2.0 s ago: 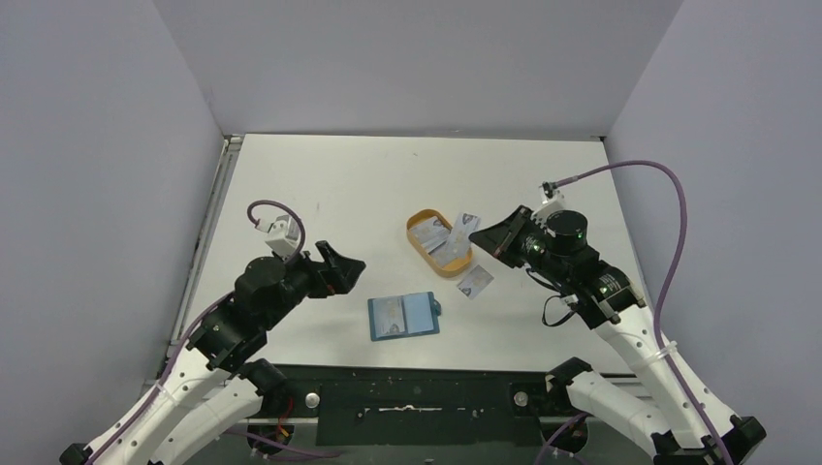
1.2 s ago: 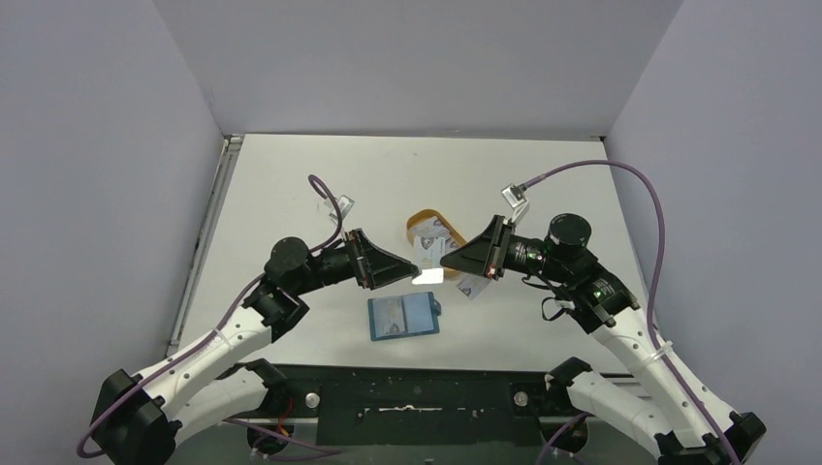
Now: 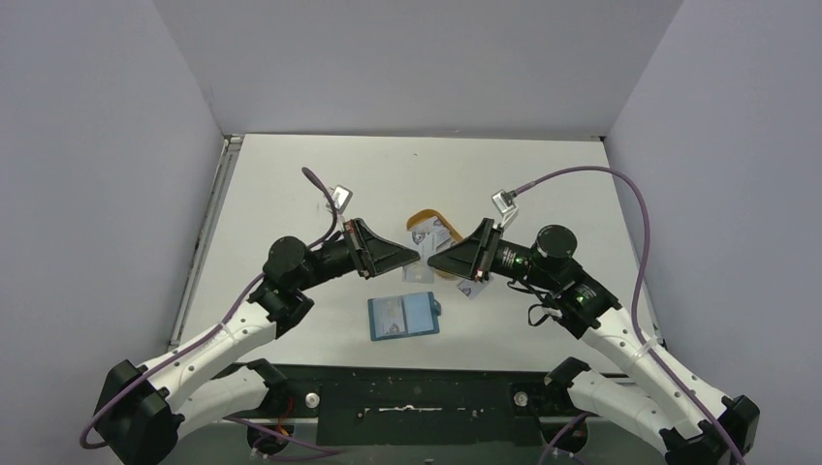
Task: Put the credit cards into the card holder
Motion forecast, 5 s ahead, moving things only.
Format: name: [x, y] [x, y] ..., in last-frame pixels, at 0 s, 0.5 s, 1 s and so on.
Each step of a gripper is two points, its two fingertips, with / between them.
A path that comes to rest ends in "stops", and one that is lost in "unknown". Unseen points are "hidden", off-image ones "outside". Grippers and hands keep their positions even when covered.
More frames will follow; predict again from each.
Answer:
silver credit card: [420, 263] [444, 274] [466, 299] [467, 314] [465, 322] [455, 325] [443, 327] [447, 327] [455, 328] stops
robot's left gripper: [419, 254]/[419, 254] [411, 261]/[414, 261] [362, 304]/[390, 308] [377, 299]/[413, 309] [385, 298]/[420, 308] [389, 303]/[414, 310] [388, 305]/[400, 308] [373, 295]/[403, 303] [393, 307]/[419, 323] [397, 311]/[421, 328] [409, 317]/[414, 321]
robot's right gripper: [429, 260]/[430, 261] [431, 263]/[431, 263] [470, 300]/[470, 300] [465, 319]/[465, 319] [468, 323]/[468, 323] [462, 324]/[462, 324] [447, 327]/[447, 327] [448, 326]/[448, 326] [461, 328]/[461, 328] stops

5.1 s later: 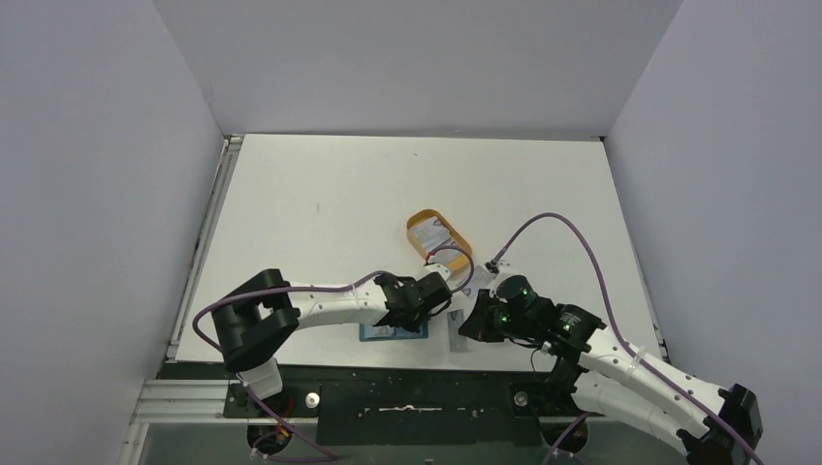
silver credit card: [457, 331] [437, 334] [432, 330] [428, 328] [428, 324] [426, 323] [426, 326] [429, 328] [426, 327] [418, 325] [403, 323]
robot's left gripper: [410, 318]/[412, 319] [406, 317]/[406, 317] [403, 316]/[403, 316] [403, 316]/[403, 316] [403, 316]/[403, 316] [403, 316]/[403, 316] [403, 315]/[403, 315] [403, 315]/[403, 315] [403, 315]/[403, 315] [399, 316]/[399, 316] [381, 303]/[399, 310]
robot's right gripper: [460, 331]/[460, 331] [439, 334]/[439, 334] [432, 330]/[432, 330] [429, 326]/[429, 326] [432, 323]/[432, 323] [429, 318]/[429, 318] [430, 328]/[430, 328] [432, 326]/[432, 326] [430, 327]/[430, 327] [421, 325]/[421, 325] [411, 324]/[411, 324]

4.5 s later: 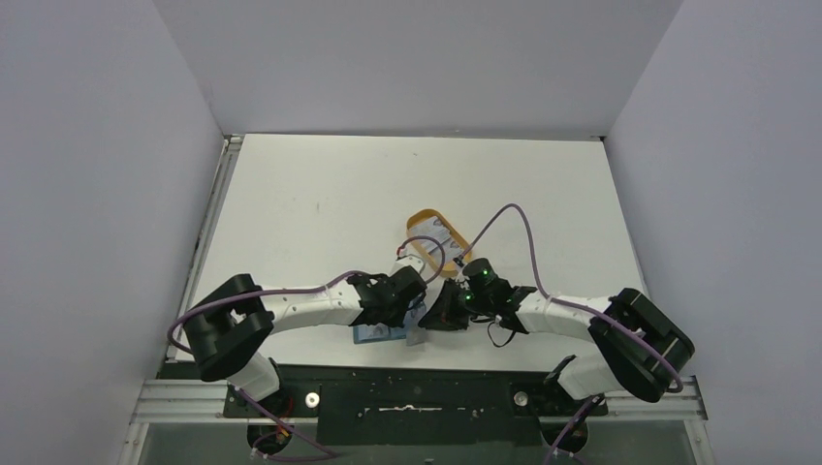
silver credit card: [417, 325] [402, 323] [388, 322] [383, 325] [402, 313] [411, 310] [413, 313] [415, 314] [422, 306] [413, 308] [415, 315]
blue card holder: [387, 320] [384, 320] [383, 320] [383, 320] [387, 317] [398, 314] [404, 314] stops
robot's left gripper: [397, 316]/[397, 316] [381, 303]/[399, 309] [343, 315]/[368, 315] [343, 316]/[367, 313] [357, 310]/[365, 309] [376, 308]/[379, 308] [366, 315]/[386, 315] [371, 314]/[390, 314] [380, 310]/[390, 310] stops
robot's right gripper: [420, 325]/[420, 325] [411, 324]/[411, 324] [390, 321]/[390, 321] [383, 324]/[383, 324] [404, 314]/[404, 314] [414, 308]/[414, 308] [416, 315]/[416, 315] [417, 315]/[417, 315] [425, 302]/[425, 302] [415, 306]/[415, 306] [419, 313]/[419, 313]

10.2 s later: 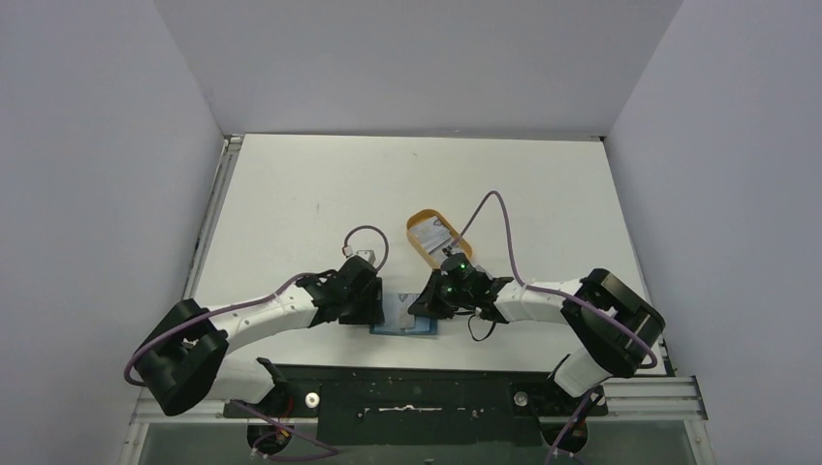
robot's left gripper: [367, 320]/[383, 319] [361, 316]/[366, 315] [373, 310]/[373, 310] [376, 310]/[376, 310] [379, 312]/[379, 312] [381, 314]/[381, 314] [379, 317]/[383, 316] [357, 314]/[379, 312] stops
robot's right gripper: [411, 311]/[411, 311] [408, 311]/[408, 311] [403, 309]/[403, 309] [401, 308]/[405, 310] [397, 308]/[408, 311] [396, 310]/[408, 313] [395, 306]/[425, 307] [425, 287]/[459, 284] [445, 308]/[477, 305] [466, 279]/[495, 287] [440, 236]/[460, 250]

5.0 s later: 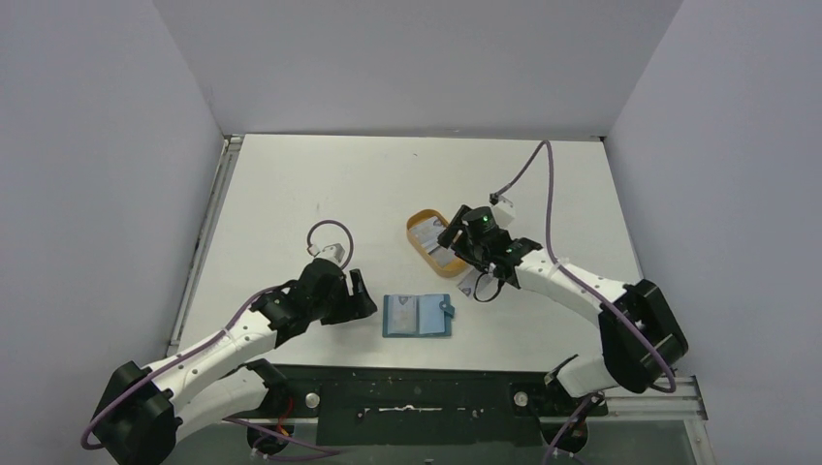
robot's right gripper: [441, 237]/[462, 250] [421, 224]/[440, 243] [421, 227]/[442, 248] [420, 224]/[439, 243] [420, 224]/[433, 237] [423, 226]/[437, 240] [434, 232]/[440, 239] [437, 234]/[439, 236] [440, 235]/[441, 236] [437, 241]/[444, 249] [433, 237]/[437, 240]

